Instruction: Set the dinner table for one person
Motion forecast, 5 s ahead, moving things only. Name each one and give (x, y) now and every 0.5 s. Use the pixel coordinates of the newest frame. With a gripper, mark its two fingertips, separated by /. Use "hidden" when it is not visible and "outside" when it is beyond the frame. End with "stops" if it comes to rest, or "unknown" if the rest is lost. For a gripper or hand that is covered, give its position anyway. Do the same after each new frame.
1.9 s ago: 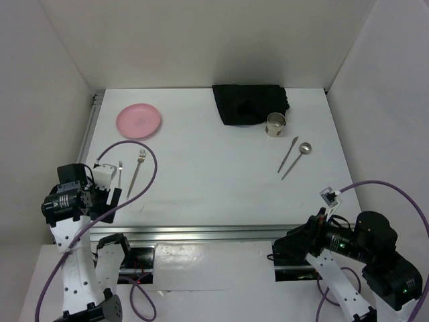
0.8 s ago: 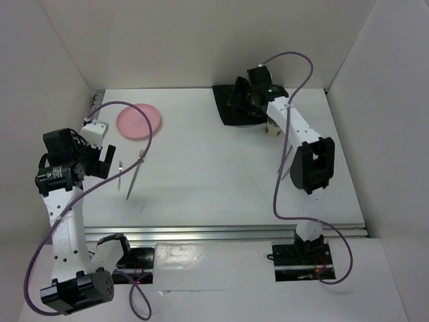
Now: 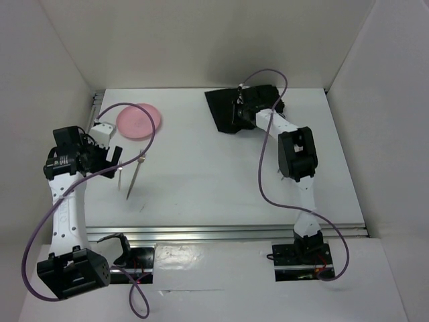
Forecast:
black cloth placemat: (243, 108) (225, 133) (215, 149) (216, 148) (213, 149) (210, 146) (214, 129) (214, 123) (217, 99) (215, 129) (211, 156)
robot's left gripper: (94, 159)/(117, 167) (148, 158)/(161, 171) (165, 156)/(170, 176) (174, 166)/(174, 166) (173, 169)/(173, 169) (169, 169)/(169, 169) (156, 117)/(156, 117) (155, 100)/(155, 100) (155, 75)/(155, 75) (161, 140)/(161, 140) (151, 175)/(155, 189)
robot's right gripper: (230, 123)/(232, 123) (223, 174)/(226, 174) (226, 167)/(238, 169) (246, 166)/(259, 171) (246, 167)/(257, 174) (247, 165)/(247, 165) (269, 107)/(269, 107) (264, 99)/(264, 99) (260, 65)/(260, 65) (257, 151)/(257, 151) (265, 177)/(275, 186)

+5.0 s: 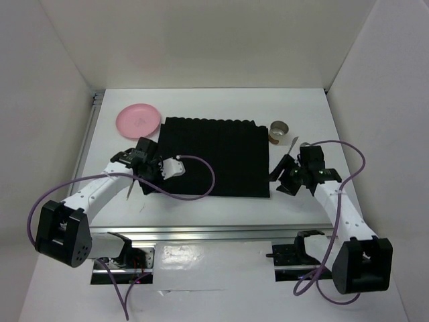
pink plate: (138, 121) (138, 121) (138, 121) (138, 121) (138, 121) (138, 121) (138, 121) (139, 121) (137, 124) (152, 110) (201, 154)
robot's left gripper: (150, 177)/(155, 191) (154, 167)/(162, 178) (153, 179)/(161, 190) (153, 180)/(161, 191) (152, 178)/(161, 190) (122, 123)/(141, 128) (108, 123)/(125, 119) (118, 130)/(124, 128) (118, 128)/(118, 128) (118, 106)/(118, 106) (197, 149)/(197, 149)
robot's right gripper: (266, 178)/(277, 187) (263, 179)/(263, 179) (256, 184)/(256, 184) (257, 184)/(257, 184) (258, 183)/(258, 183) (252, 151)/(265, 156) (249, 150)/(262, 156) (245, 147)/(259, 152) (246, 148)/(260, 153) (251, 149)/(265, 155) (261, 154)/(275, 161)

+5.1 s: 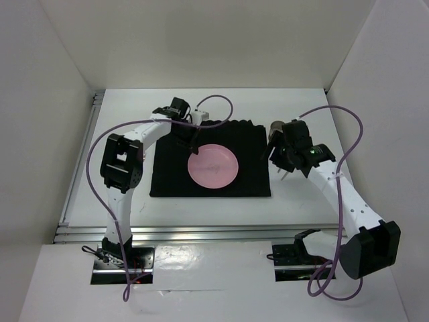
metal spoon: (297, 160) (297, 160) (297, 160) (297, 160) (299, 160) (293, 155) (255, 150) (248, 162) stops
robot's left gripper: (198, 153)/(198, 153) (197, 153)/(197, 153) (190, 149)/(199, 153) (170, 131)/(181, 135) (138, 126)/(151, 129) (127, 128)/(140, 129) (122, 131)/(135, 131) stops
robot's right gripper: (262, 157)/(277, 164) (265, 159)/(281, 167) (275, 162)/(292, 173) (291, 168)/(303, 176) (297, 165)/(299, 166) (306, 151)/(306, 151) (254, 155)/(254, 155) (248, 167)/(248, 167) (245, 164)/(245, 164) (249, 160)/(257, 161) (277, 157)/(291, 164)

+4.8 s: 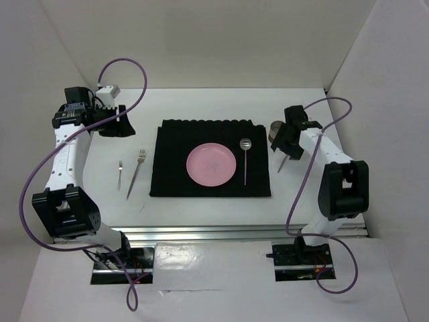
metal knife: (288, 154) (290, 155) (295, 155) (273, 142) (263, 155) (258, 164) stops
metal cup: (278, 132) (278, 132) (278, 132) hidden hidden (278, 132) (278, 132) (278, 132) (278, 132) (280, 131) (268, 122)
robot's right gripper: (275, 151)/(289, 158) (282, 158)/(293, 163) (292, 160)/(292, 160) (273, 139)/(273, 139) (256, 168)/(256, 168) (259, 167)/(259, 167) (259, 166)/(259, 166) (254, 164)/(263, 165) (284, 123)/(294, 128) (286, 129)/(293, 132) (280, 128)/(281, 128)

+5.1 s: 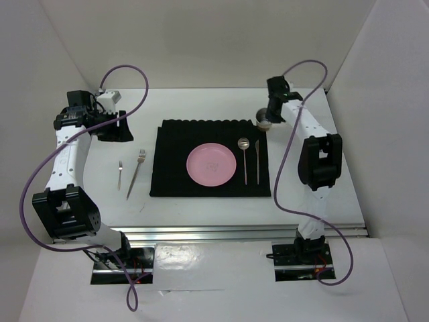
metal cup: (265, 119) (246, 123) stops
large metal fork: (136, 174) (136, 174) (136, 174) (136, 174) (136, 174) (137, 172) (141, 154) (169, 151) (173, 161) (175, 156) (176, 156)
robot's left gripper: (120, 137)/(133, 138) (120, 139)/(133, 140) (121, 139)/(134, 140) (128, 148)/(140, 151) (131, 171)/(142, 176) (138, 176)/(138, 176) (142, 156)/(142, 156) (170, 152)/(170, 152) (173, 162)/(173, 162) (175, 157)/(175, 157) (172, 158)/(180, 157)
robot's right gripper: (273, 122)/(274, 122) (254, 124)/(255, 124) (252, 126)/(256, 127) (254, 111)/(266, 115) (263, 110)/(276, 114) (268, 124)/(281, 128) (273, 126)/(286, 130) (274, 128)/(288, 133) (276, 132)/(291, 137) stops

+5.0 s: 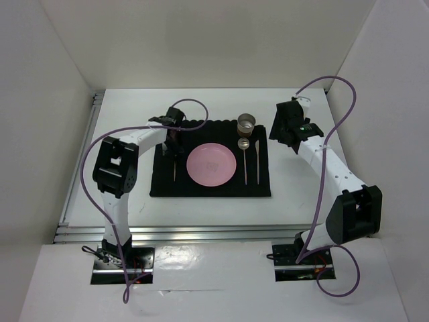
small metal fork: hidden (120, 175) (120, 175) (120, 175) (121, 175) (124, 175) (125, 174) (130, 168) (159, 151) (164, 159) (164, 160)
robot's left gripper: (172, 158)/(180, 157) (113, 142)/(134, 141) (112, 183)/(128, 184) (116, 178)/(127, 179) (120, 178)/(126, 178) (124, 179)/(124, 179) (125, 178)/(125, 178) (129, 175)/(129, 175) (160, 154)/(160, 154) (166, 162)/(166, 162) (166, 163)/(166, 163)
robot's right gripper: (277, 135)/(293, 139) (268, 138)/(283, 142) (255, 146)/(270, 148) (256, 146)/(270, 148) (257, 144)/(272, 147) (260, 144)/(275, 147) (263, 144)/(278, 147) (264, 142)/(280, 146) (265, 143)/(281, 147) stops

